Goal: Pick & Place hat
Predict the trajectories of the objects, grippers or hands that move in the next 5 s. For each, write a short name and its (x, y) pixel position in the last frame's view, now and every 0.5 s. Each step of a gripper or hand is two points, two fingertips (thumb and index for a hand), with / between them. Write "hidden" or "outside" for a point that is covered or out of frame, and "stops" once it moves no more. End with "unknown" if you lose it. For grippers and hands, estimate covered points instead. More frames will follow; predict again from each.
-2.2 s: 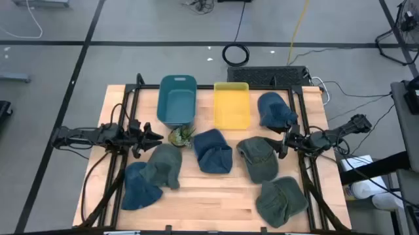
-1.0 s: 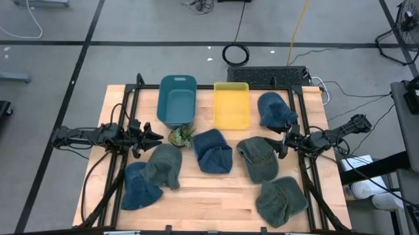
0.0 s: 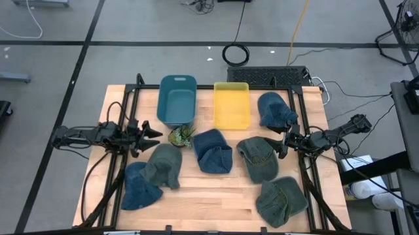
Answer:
robot's left gripper: (163, 135)/(160, 143) (157, 125)/(154, 137) (150, 114)/(145, 128) (144, 109)/(139, 124) (152, 112)/(147, 128) (169, 112)/(166, 129) (186, 107)/(185, 124) (203, 104)/(202, 123) (206, 106)/(203, 124) (203, 111)/(194, 126) (201, 122)/(191, 133)

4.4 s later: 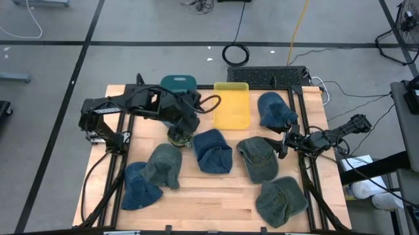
robot's left gripper: (203, 111)/(195, 126) (202, 120)/(191, 131) (201, 136)/(189, 146) (202, 145)/(190, 153) (202, 149)/(190, 157) (200, 151)/(188, 159) (202, 149)/(190, 156) (204, 147)/(193, 155) (202, 150)/(194, 156) (199, 154)/(197, 156) (197, 155)/(197, 155)

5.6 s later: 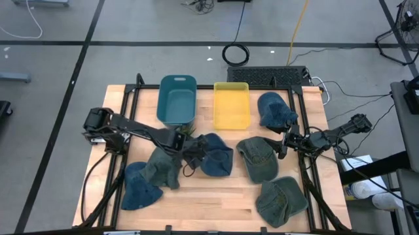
blue baseball cap: (214, 155) (217, 153) (219, 151) (218, 148) (216, 143) (210, 142) (204, 141) (210, 133) (221, 128) (230, 115) (232, 109)
robot's left gripper: (199, 155)/(199, 156) (202, 153)/(201, 153) (199, 153)/(198, 154) (198, 149)/(198, 150) (197, 145)/(197, 145) (190, 142)/(189, 143) (186, 142)/(186, 143) (190, 136)/(190, 137) (203, 130)/(203, 131) (215, 117)/(214, 117) (215, 113)/(214, 113)

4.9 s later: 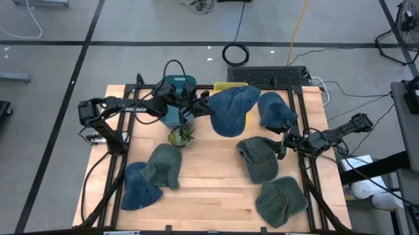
blue baseball cap: (232, 110) (232, 108) (232, 109) (232, 111) (232, 112) (231, 114) (231, 115) (231, 116) (229, 119) stops
robot's left gripper: (215, 113)/(214, 114) (215, 111)/(215, 111) (216, 110)/(216, 110) (215, 113)/(214, 113) (213, 113)/(213, 113) (213, 114)/(213, 115) (213, 115)/(212, 115) (212, 116)/(212, 116) (211, 119)/(210, 119) stops
robot's right gripper: (263, 139)/(266, 128) (263, 139)/(266, 128) (265, 138)/(267, 127) (279, 120)/(282, 108) (293, 94)/(301, 83) (305, 82)/(313, 68) (294, 84)/(305, 68) (260, 82)/(271, 67) (241, 92)/(246, 80) (240, 99)/(240, 94) (239, 105)/(239, 100)

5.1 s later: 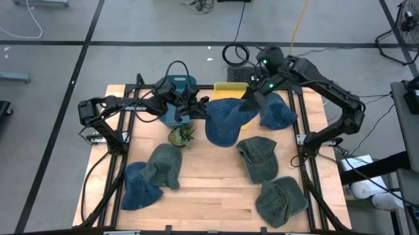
blue baseball cap: (229, 120) (228, 119) (229, 120) (231, 118) (232, 116) (241, 118) (239, 118) (237, 113) (239, 103) (235, 105) (233, 108)
robot's left gripper: (211, 118)/(210, 118) (210, 116)/(210, 116) (211, 116)/(210, 116) (212, 115)/(209, 116) (212, 107)/(206, 107) (207, 105)/(202, 107) (209, 109)/(207, 111) (210, 116)/(207, 119) stops
robot's right gripper: (239, 110)/(238, 105) (240, 112)/(238, 109) (241, 113)/(241, 112) (238, 108)/(238, 107) (241, 106)/(241, 105) (242, 108)/(242, 108) (243, 109)/(243, 109) (239, 104)/(239, 104) (240, 94)/(240, 94) (234, 97)/(234, 97) (230, 97)/(230, 96)

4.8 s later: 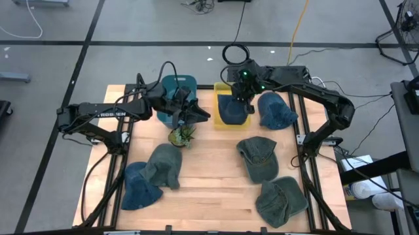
human hand: outside outside (251, 234)/(245, 229) (250, 233)/(241, 224) (252, 231)/(242, 220) (258, 233)/(252, 222) (262, 234)/(259, 223) outside outside outside outside
robot's right gripper: (232, 99)/(232, 99) (230, 97)/(230, 97) (227, 98)/(227, 98) (224, 101)/(224, 101) (226, 100)/(224, 95) (229, 101)/(227, 90) (239, 100)/(242, 87) (250, 101)/(251, 97) (243, 98)/(243, 98) (238, 103)/(238, 103) (241, 93)/(242, 91)

